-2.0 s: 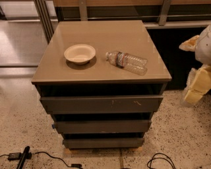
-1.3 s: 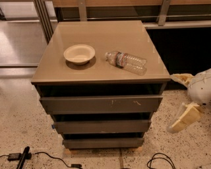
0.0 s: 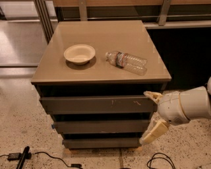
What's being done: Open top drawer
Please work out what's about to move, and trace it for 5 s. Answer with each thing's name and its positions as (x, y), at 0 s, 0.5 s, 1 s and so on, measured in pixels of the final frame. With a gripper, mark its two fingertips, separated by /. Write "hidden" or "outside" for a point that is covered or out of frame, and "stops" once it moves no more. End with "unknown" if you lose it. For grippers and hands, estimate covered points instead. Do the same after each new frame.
gray top drawer: (102, 100) (102, 100) (102, 100) (102, 100) (102, 100) (102, 100) (101, 101) (101, 103) stops
robot gripper: (144, 93)/(141, 142) (138, 92)/(134, 137) (132, 90)/(127, 132) (134, 87)/(128, 126) (132, 89)/(126, 127) (130, 90)/(123, 125) (128, 94)/(123, 114) (126, 100)/(124, 109) (125, 103)/(124, 111) (125, 103)/(124, 110) (125, 100)/(123, 113)

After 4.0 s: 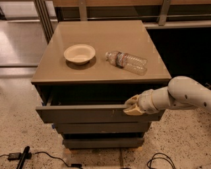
robot gripper: (125, 103)/(124, 111) (125, 103)/(124, 110) (125, 100)/(123, 113) (125, 98)/(122, 114) (126, 100)/(124, 112) (126, 102)/(125, 110) (128, 106)/(127, 112) (129, 109)/(129, 116) (129, 108)/(129, 115) (130, 104)/(128, 119) (136, 99)/(131, 132)

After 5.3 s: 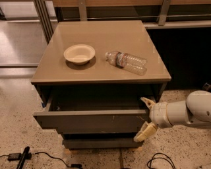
gray top drawer: (101, 107) (101, 107) (101, 108) (100, 110) (100, 111) stops
robot gripper: (141, 98)/(135, 140) (143, 103)/(136, 140) (143, 106)/(135, 131) (141, 113)/(138, 124) (140, 116)/(138, 125) (139, 118)/(138, 125) (139, 118)/(138, 126) (140, 115)/(138, 129) (142, 107)/(137, 140) (142, 112)/(138, 132) (141, 118)/(140, 125)

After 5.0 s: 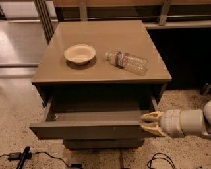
robot gripper: (141, 118)/(140, 125) (143, 122)/(143, 127) (146, 126)/(145, 129) (146, 124)/(144, 131) (145, 119)/(142, 138) (149, 108)/(144, 145) (148, 106)/(142, 146) (143, 116)/(139, 133) (142, 120)/(140, 128) (143, 122)/(141, 131) (144, 125)/(142, 134)

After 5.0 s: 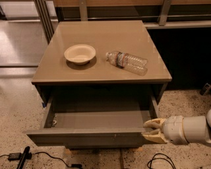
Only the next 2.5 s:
robot gripper: (144, 125)/(142, 134) (145, 128)/(143, 137) (146, 131)/(145, 140) (147, 132)/(146, 142) stops

